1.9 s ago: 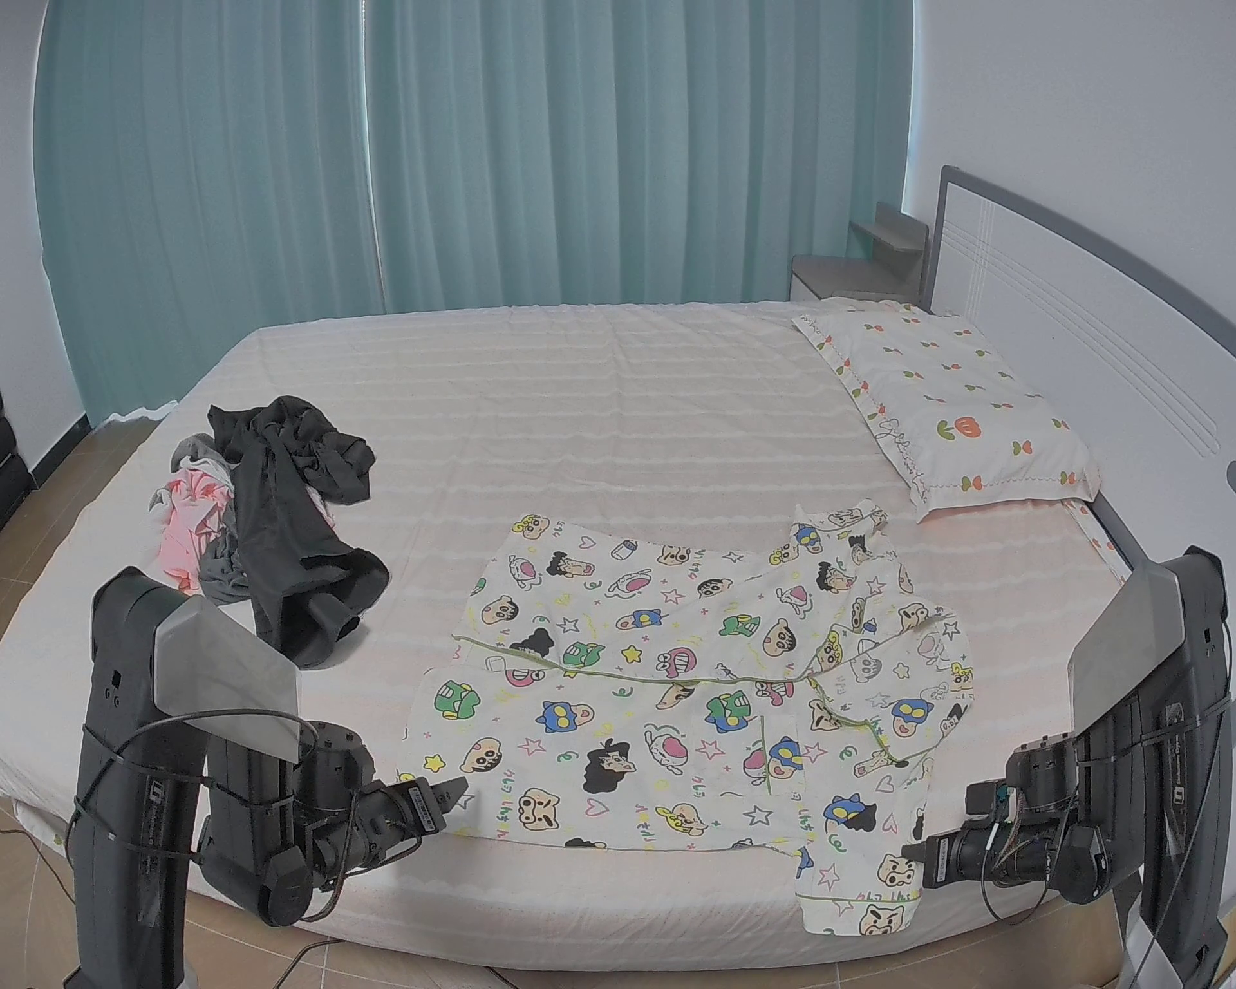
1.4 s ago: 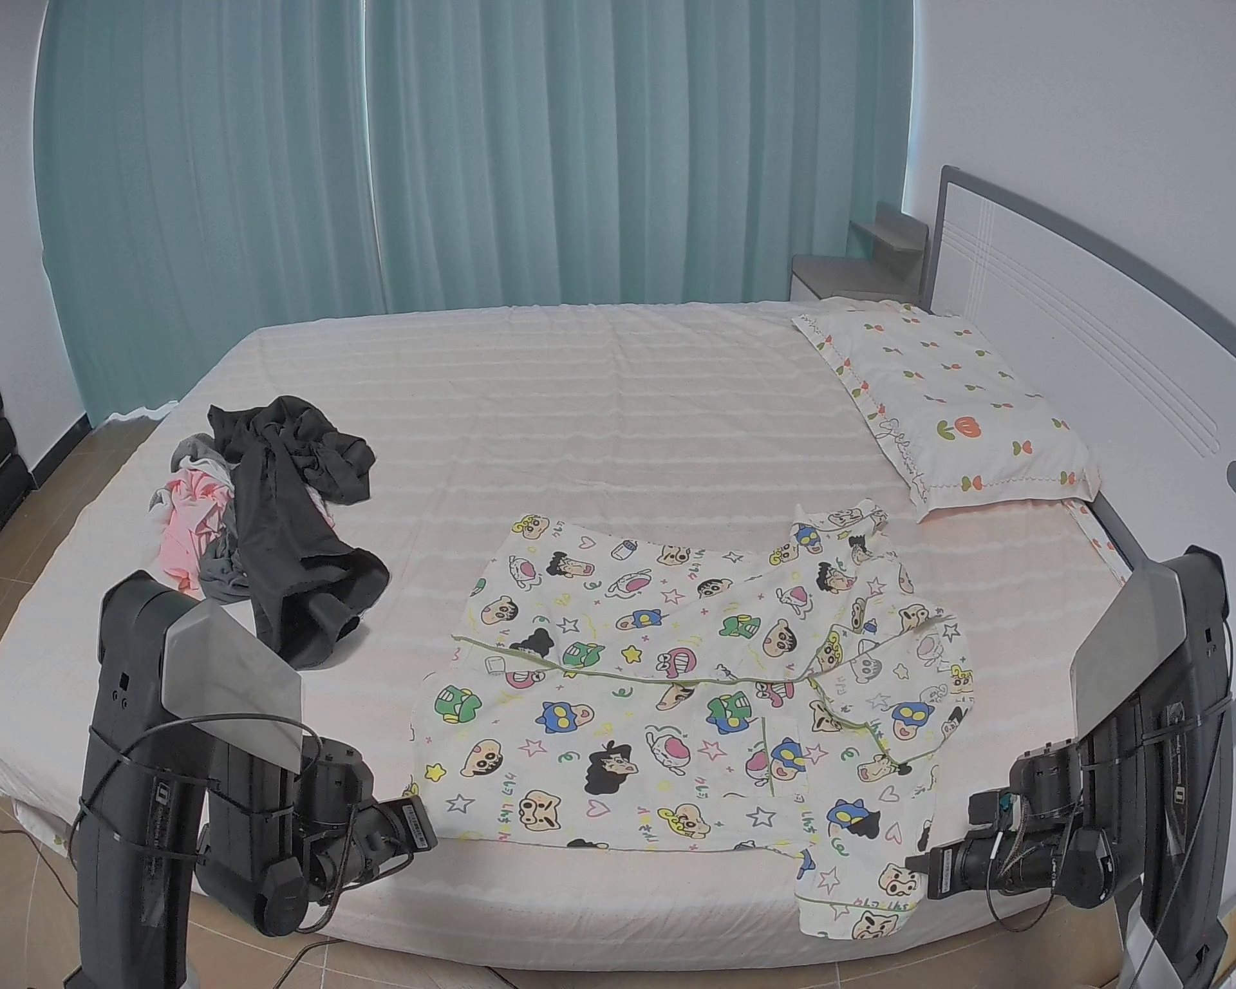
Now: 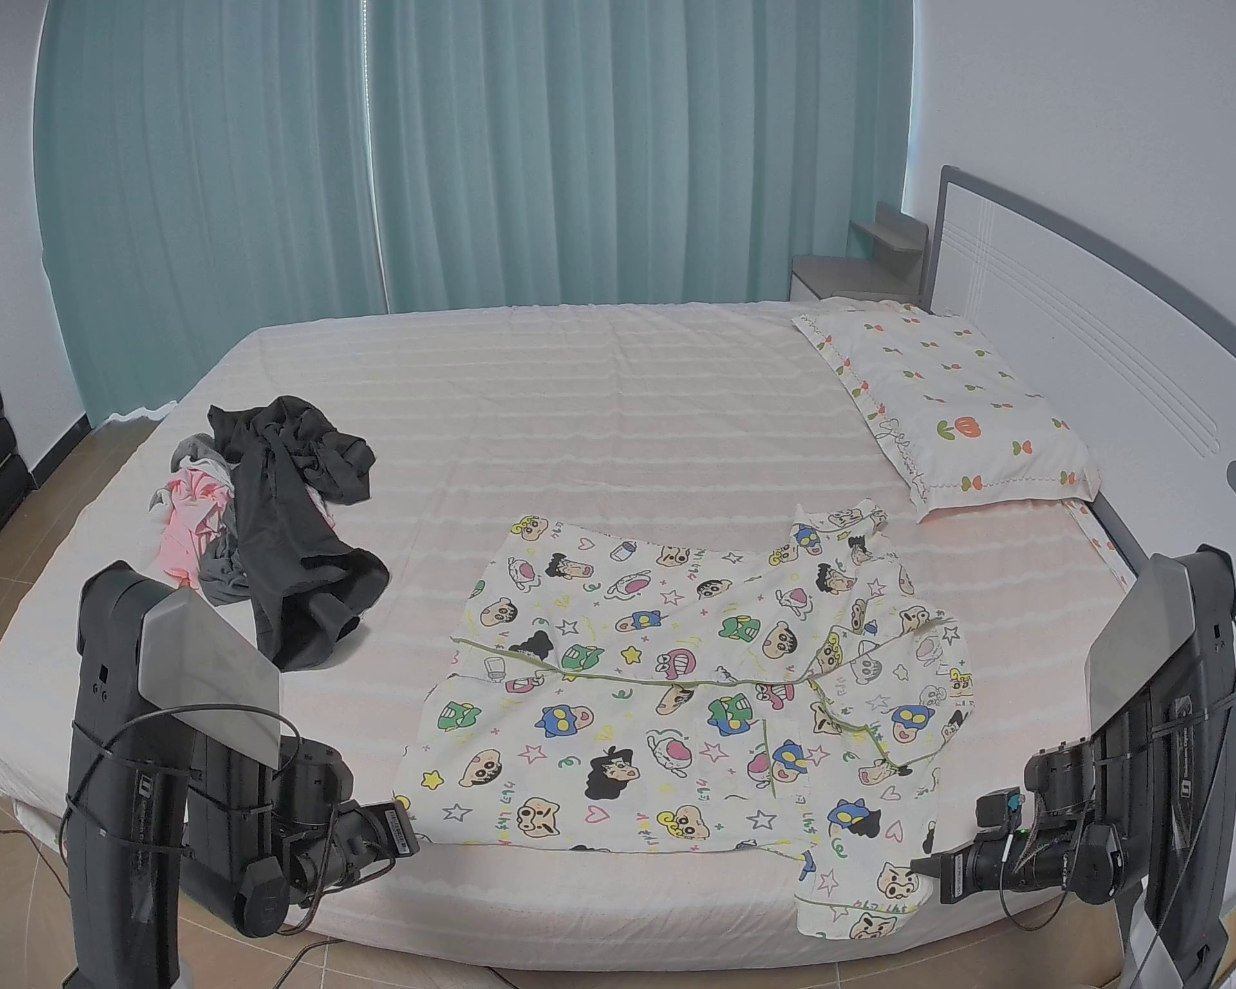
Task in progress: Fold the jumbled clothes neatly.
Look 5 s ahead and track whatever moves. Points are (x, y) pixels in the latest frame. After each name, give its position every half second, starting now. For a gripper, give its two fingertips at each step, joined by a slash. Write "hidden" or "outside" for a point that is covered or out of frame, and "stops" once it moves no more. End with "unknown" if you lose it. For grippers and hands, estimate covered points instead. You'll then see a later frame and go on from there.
white cartoon-print pajama shirt: (705, 707) (705, 707) (705, 707) (705, 707) (704, 693) (701, 660) stops
robot's left gripper: (396, 813)/(399, 813) (398, 806)/(401, 805) (396, 802)/(400, 801) (361, 813)/(434, 800) (349, 824)/(427, 812) (352, 811)/(427, 793) (347, 795)/(419, 773) (344, 790)/(417, 768) (342, 784)/(415, 761) (349, 763)/(424, 743) (362, 749)/(435, 726)
robot's right gripper: (913, 867)/(924, 863) (888, 876)/(949, 851) (889, 876)/(949, 851) (888, 876)/(949, 851) (889, 877)/(950, 852) (878, 876)/(940, 849) (858, 854)/(920, 826) (851, 853)/(909, 829) (879, 829)/(882, 828) (889, 831)/(891, 830) (892, 835)/(894, 834)

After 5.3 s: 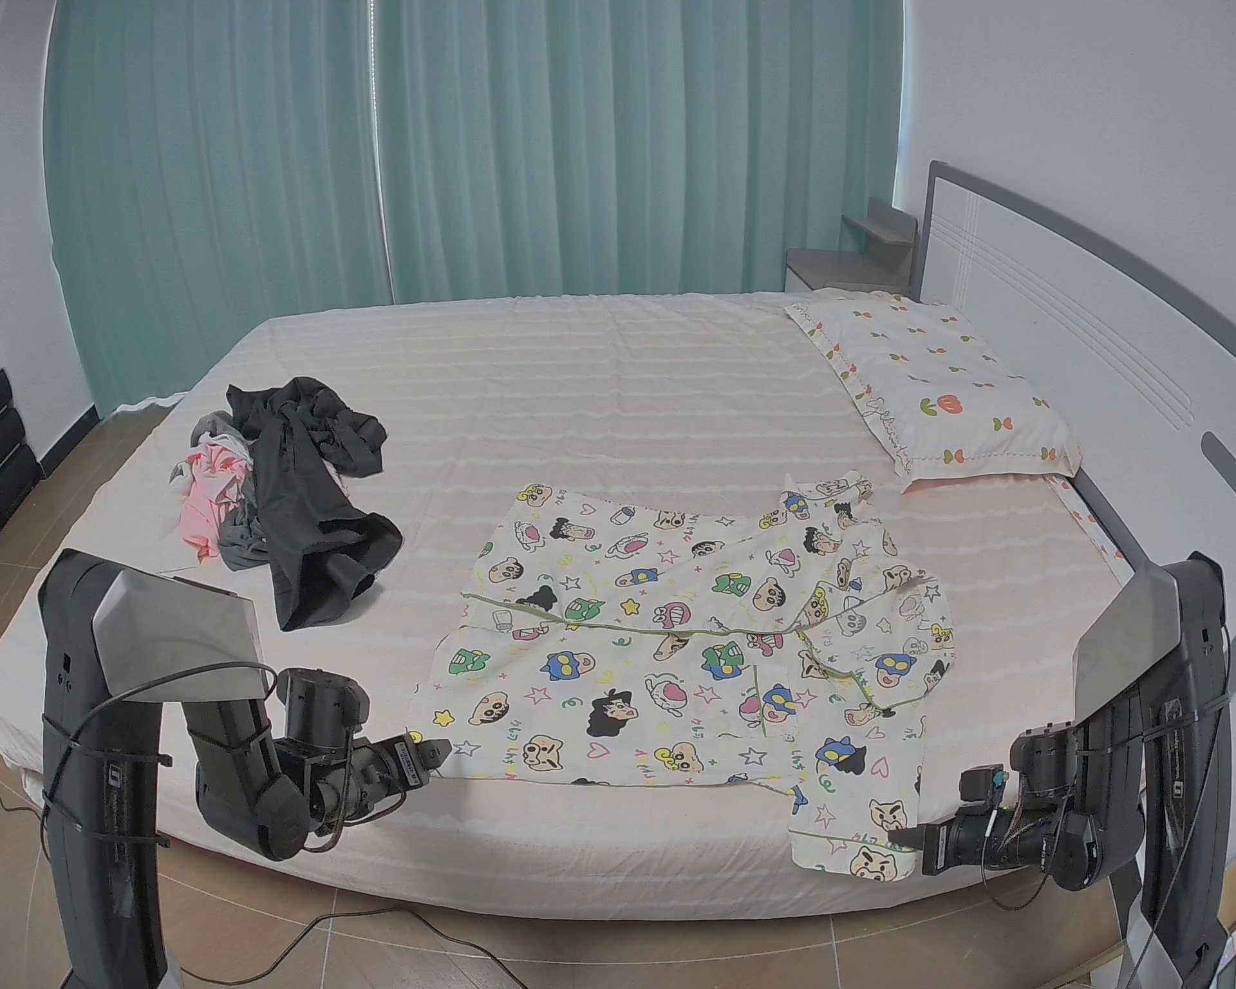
robot's left gripper: (373, 769)/(446, 749) (391, 758)/(467, 744) (415, 754)/(464, 745) (419, 748)/(422, 748) (410, 725)/(413, 724) (402, 742)/(405, 741) (397, 766)/(400, 765) (389, 792)/(392, 792) (390, 785)/(393, 784) (393, 735)/(396, 734) (408, 710)/(411, 709)
robot's right gripper: (892, 836)/(894, 836) (891, 837)/(894, 837) (891, 837)/(894, 837) (894, 838)/(896, 837) (900, 830)/(902, 830) (908, 823)/(910, 822) (911, 833)/(913, 832) (915, 832)/(917, 831) (922, 831)/(923, 829) (935, 778)/(937, 777) (933, 698)/(934, 698)

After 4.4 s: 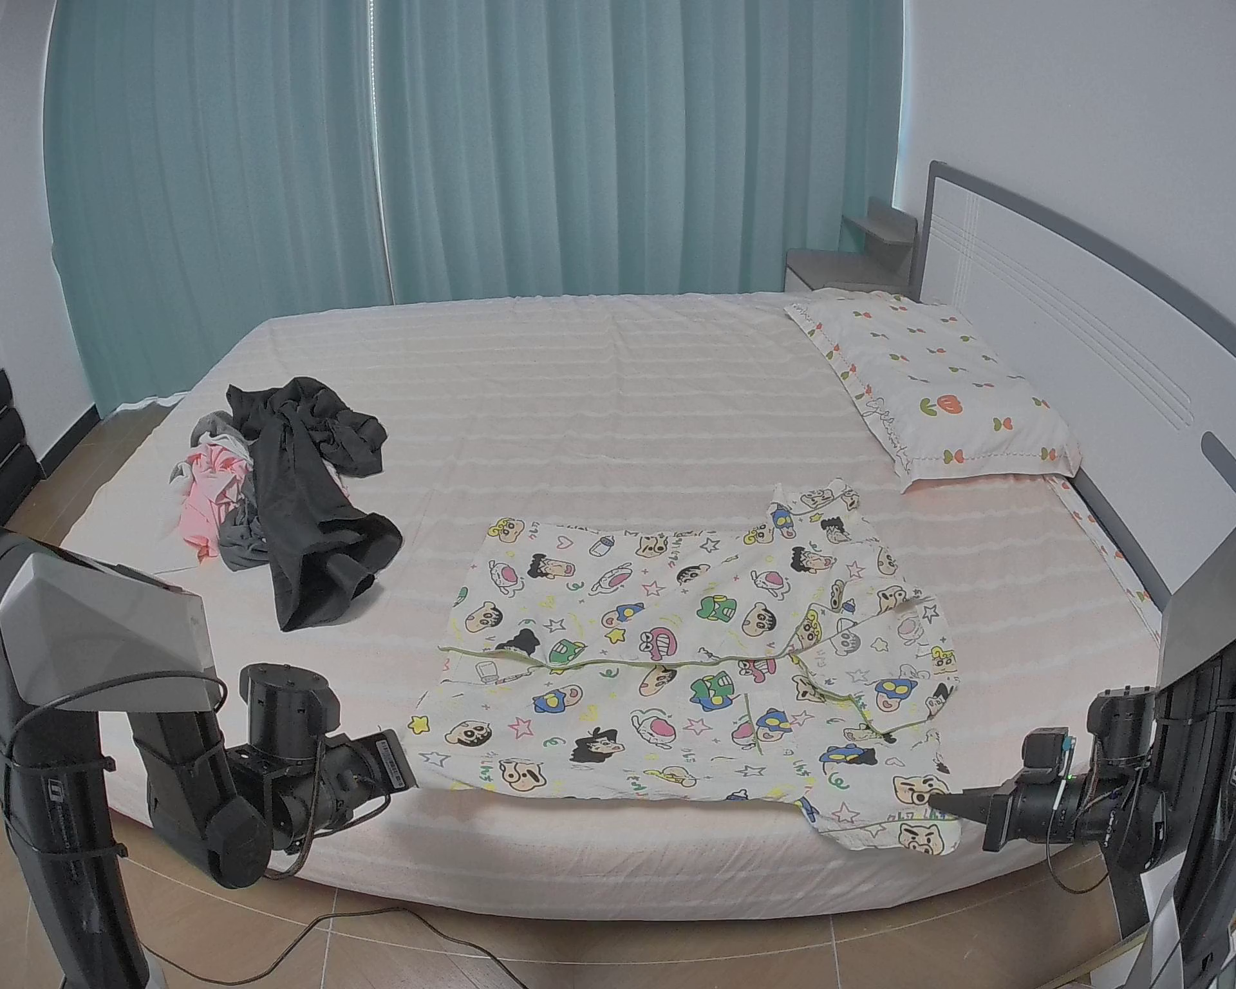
white cartoon-print pajama shirt: (691, 670) (694, 652) (697, 634) (697, 628) (697, 622) (698, 619) (699, 618) (699, 618) (699, 618) (701, 649) (704, 680)
robot's left gripper: (392, 745)/(395, 744) (405, 716)/(408, 715) (420, 686)/(423, 684) (430, 664)/(433, 662) (447, 634)/(450, 633) (471, 610)/(474, 608) (472, 614)/(480, 610) (422, 635)/(485, 589) (389, 645)/(449, 581) (376, 674)/(431, 597) (397, 698)/(453, 623)
robot's right gripper: (934, 794)/(935, 793) (934, 712)/(935, 711) (924, 656)/(926, 656) (917, 640)/(919, 640) (916, 626)/(918, 626) (917, 626)/(919, 626) (920, 627)/(922, 628) (913, 615)/(959, 632) (947, 619)/(984, 655) (943, 649)/(974, 691) (899, 724)/(937, 756)

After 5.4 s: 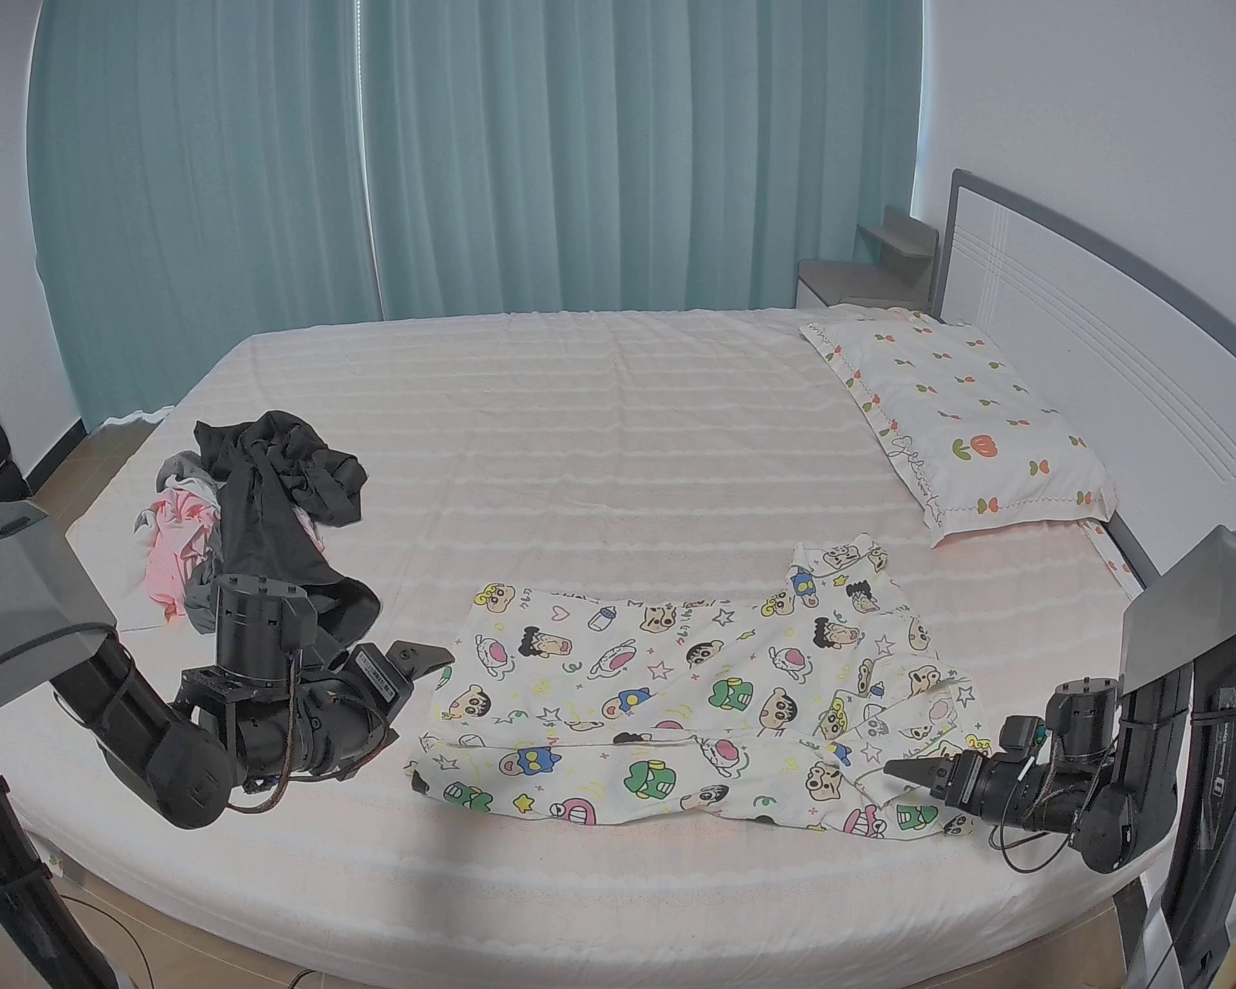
robot's right gripper: (890, 768)/(936, 790) (882, 767)/(936, 785) (911, 770)/(913, 771) (912, 765)/(914, 766) (911, 741)/(914, 742) (907, 724)/(910, 725) (907, 742)/(910, 743) (883, 771)/(945, 786) (904, 760)/(971, 779) (924, 769)/(983, 782) (938, 785)/(960, 791)

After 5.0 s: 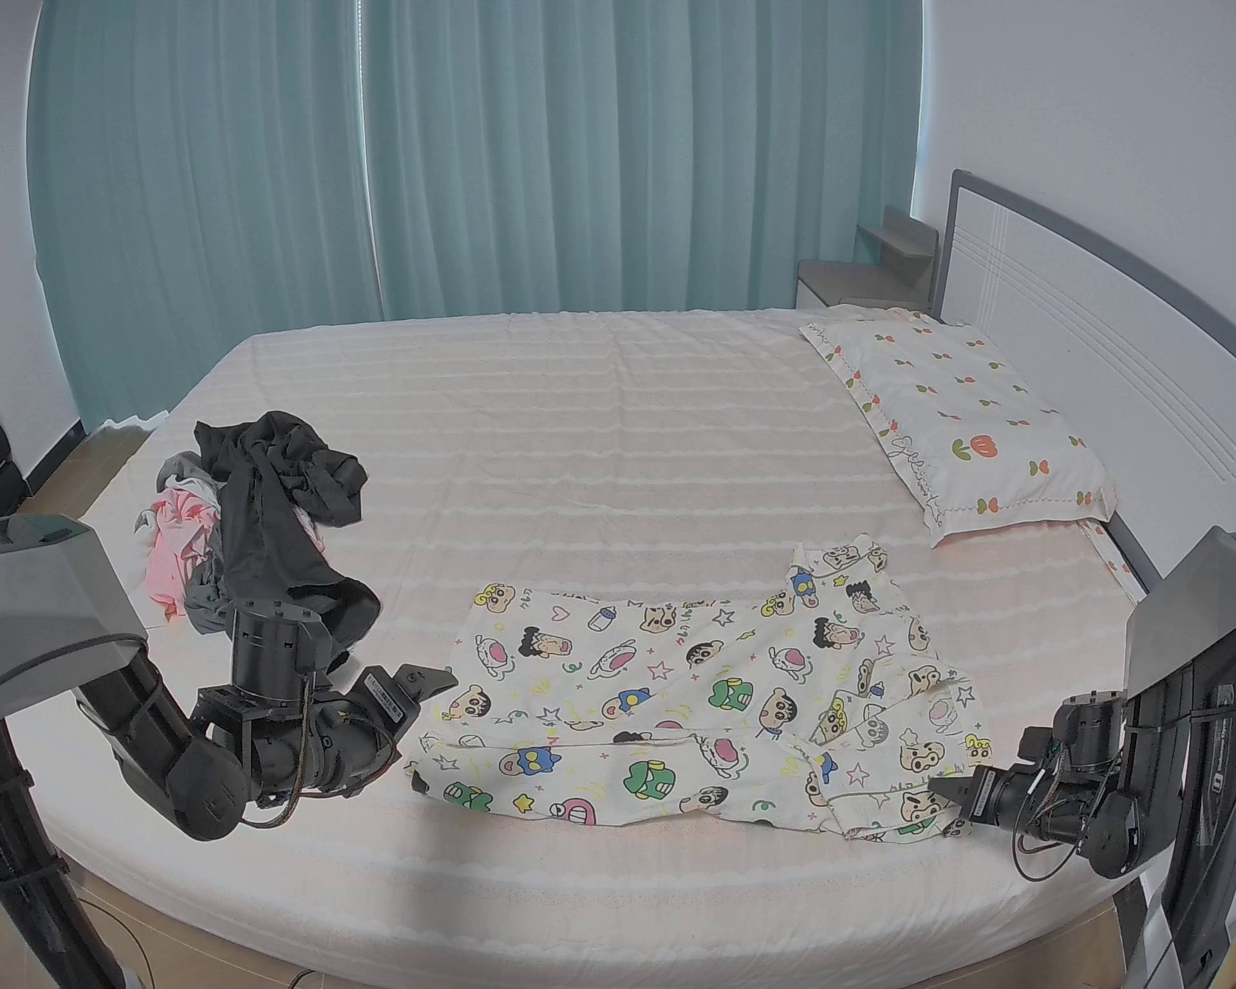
robot's left gripper: (398, 753)/(452, 685) (398, 754)/(452, 685) (406, 752)/(463, 687) (482, 755)/(552, 704) (499, 758)/(578, 723) (487, 714)/(562, 678) (451, 667)/(520, 628) (434, 732)/(508, 719) (412, 739)/(486, 729) (431, 758)/(471, 753) (424, 787)/(428, 786)
robot's right gripper: (938, 785)/(960, 791) (952, 799)/(955, 799) (929, 791)/(989, 800) (918, 773)/(978, 785) stops

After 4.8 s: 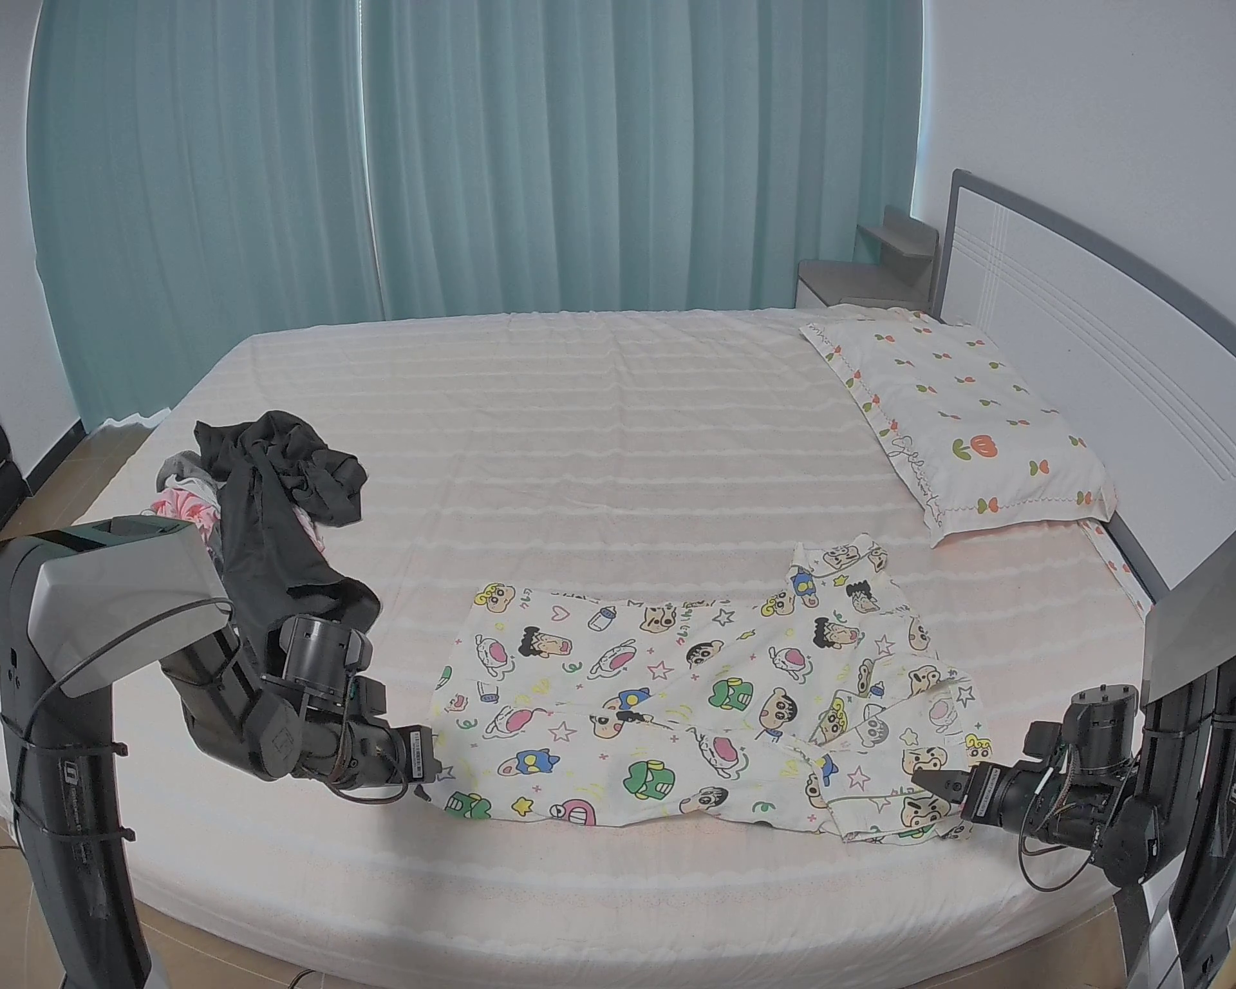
robot's left gripper: (434, 772)/(437, 771) (413, 800)/(417, 800) (402, 842)/(406, 842) (362, 825)/(441, 826) (370, 769)/(442, 747) (387, 776)/(453, 748) (386, 786)/(452, 760) (381, 783)/(449, 757) (392, 766)/(460, 741) (441, 748)/(516, 735) (446, 756)/(520, 745)
robot's right gripper: (916, 775)/(975, 789) (916, 775)/(975, 789) (916, 775)/(975, 789) (920, 769)/(979, 783) (924, 736)/(978, 750) (899, 759)/(950, 765) (932, 760)/(934, 761) (945, 732)/(948, 732) (924, 729)/(971, 738) (926, 738)/(977, 749) (926, 738)/(977, 748)

